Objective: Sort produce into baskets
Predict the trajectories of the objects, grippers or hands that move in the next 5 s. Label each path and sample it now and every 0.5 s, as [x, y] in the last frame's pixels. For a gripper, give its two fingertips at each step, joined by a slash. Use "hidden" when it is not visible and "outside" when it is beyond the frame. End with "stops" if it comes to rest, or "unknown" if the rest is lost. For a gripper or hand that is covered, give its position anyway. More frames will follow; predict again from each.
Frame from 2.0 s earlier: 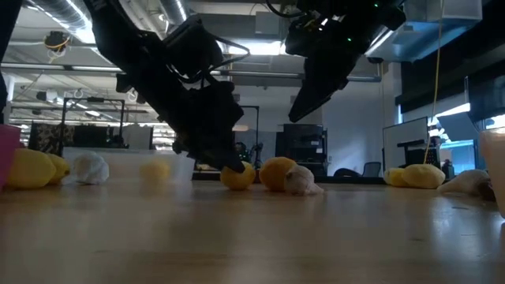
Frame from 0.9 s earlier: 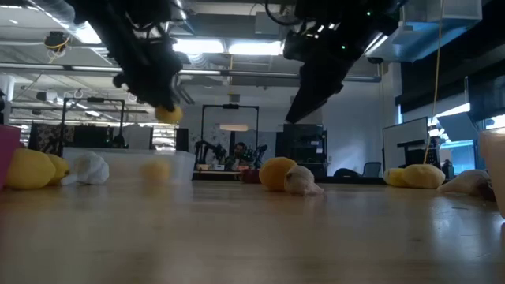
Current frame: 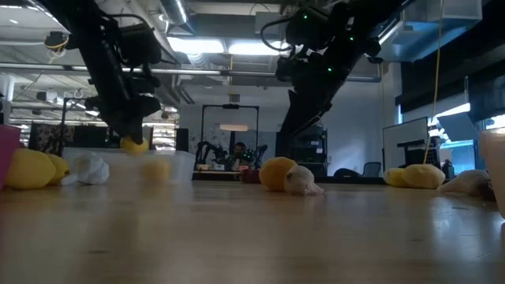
small yellow lemon: [134, 144] [120, 170] stops
yellow lemon: [155, 170] [163, 170] stops
orange citrus fruit: [279, 174] [279, 174] [279, 174] [278, 173] [272, 167] [265, 138] [247, 113] [237, 96] [236, 94] [234, 92] [231, 90]
robot's left gripper: [131, 140]/[140, 142] [128, 140]/[142, 144] [142, 136]/[156, 138] [165, 126]/[178, 122] [177, 115]/[190, 110] [200, 102]/[208, 90] [223, 95]/[226, 91] [229, 98]/[232, 92] [231, 96]/[232, 89] [234, 88]/[236, 76] [233, 88]/[235, 80]
robot's right gripper: [280, 137]/[286, 140] [277, 138]/[288, 145] [277, 156]/[292, 164] [280, 177]/[292, 181] [278, 171]/[281, 171] [271, 141]/[274, 143] [247, 114]/[250, 118] [239, 99]/[241, 106] [239, 98]/[240, 105] [234, 91]/[236, 98] [233, 88]/[234, 96]

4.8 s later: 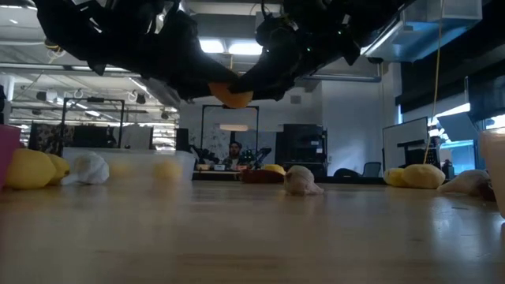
orange citrus fruit: [231, 90] [231, 91] [223, 90] [187, 94] [159, 119] [142, 146] [142, 153] [128, 166] [123, 169] stops
robot's left gripper: [233, 91]/[235, 80] [233, 89]/[235, 81] [227, 90]/[230, 83] [187, 91]/[195, 87] [147, 120]/[160, 120] [139, 143]/[153, 145] [139, 149]/[153, 152] [140, 142]/[156, 145] [153, 122]/[167, 120] [164, 117]/[174, 112] [175, 84]/[181, 69]
robot's right gripper: [233, 90]/[235, 97] [235, 89]/[238, 101] [265, 99]/[269, 111] [264, 121]/[272, 131] [262, 125]/[270, 135] [263, 126]/[271, 136] [263, 126]/[271, 136] [262, 126]/[271, 136] stops

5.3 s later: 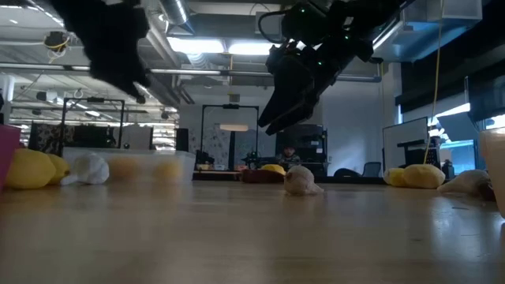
large yellow lemon: [28, 169] [28, 169] [28, 169] [27, 169] [27, 165] [62, 139] [122, 104] [151, 110] [163, 133] [173, 150] [173, 155]
robot's left gripper: [138, 98]/[146, 88] [68, 130]/[79, 124] [35, 144]/[45, 147] [20, 169]/[28, 177] [17, 173]/[18, 180] [71, 142]/[71, 141] [130, 105]/[136, 103] [154, 111]/[164, 112] [164, 132]/[177, 133] [172, 147]/[185, 149] [173, 149]/[185, 152]

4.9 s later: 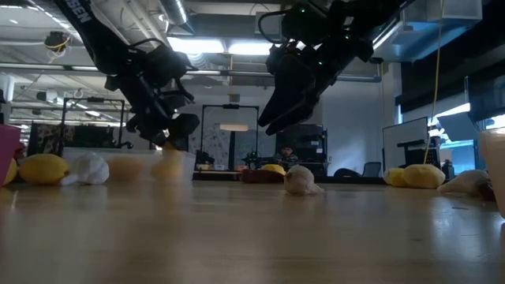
large yellow lemon: [173, 154] [174, 162] [174, 163] [173, 166] stops
white garlic bulb: [88, 169] [88, 169] [88, 169] [88, 169] [88, 169] [88, 169] [88, 169] [88, 169] [99, 170] stops
robot's left gripper: [172, 149]/[185, 151] [174, 153]/[186, 154] [174, 153]/[186, 155] [172, 151]/[188, 153] [162, 119]/[175, 118] [124, 127]/[137, 122] [90, 136]/[105, 133] [74, 152]/[88, 161] [96, 163]/[109, 173] [82, 157]/[84, 169] [92, 153]/[86, 164]

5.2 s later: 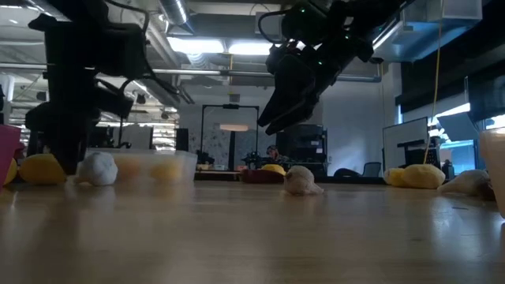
white garlic bulb: [99, 170] [107, 170] [109, 171] [112, 171] [114, 171] [100, 153] [59, 110] [19, 67] hidden hidden hidden
pink plastic basket: [7, 156] [7, 156] [7, 156] [7, 156] [7, 156] [7, 156] [7, 156] [7, 156] [7, 156] [14, 159] [17, 160]
robot's left gripper: [82, 161]/[73, 173] [119, 165]/[114, 176] [123, 149]/[123, 155] [117, 154]/[118, 160] [108, 172]/[106, 179] [108, 165]/[105, 170] [97, 119]/[89, 117] [11, 72]/outside outside outside outside
robot's right gripper: [261, 124]/[268, 134] [260, 123]/[268, 133] [260, 123]/[268, 133] [260, 123]/[268, 133] [259, 122]/[267, 133] [260, 123]/[267, 133] [259, 122]/[266, 132] [256, 117]/[262, 129] [250, 109]/[256, 123] stops

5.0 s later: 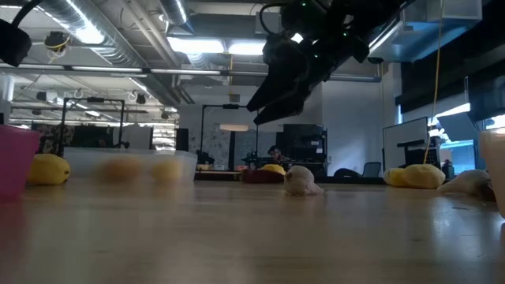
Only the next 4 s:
beige garlic bulb: [301, 181] [301, 181] [301, 181] [301, 181] [301, 181] [301, 181] [299, 181] [299, 173] [282, 116]
robot's left gripper: outside outside [45, 106]/[12, 89] [113, 87]/[87, 68] [154, 66]/[146, 49] [169, 53]/[165, 29] [175, 47]/[170, 22] [182, 38]/[179, 9] [197, 35]/[199, 8]
robot's right gripper: [250, 109]/[256, 123] [276, 102]/[281, 112] [302, 114]/[305, 120] [332, 150]/[323, 154] [331, 168]/[320, 168] [323, 182]/[313, 180] [316, 194]/[309, 192] [313, 190]/[312, 190] [292, 122]/[292, 122]

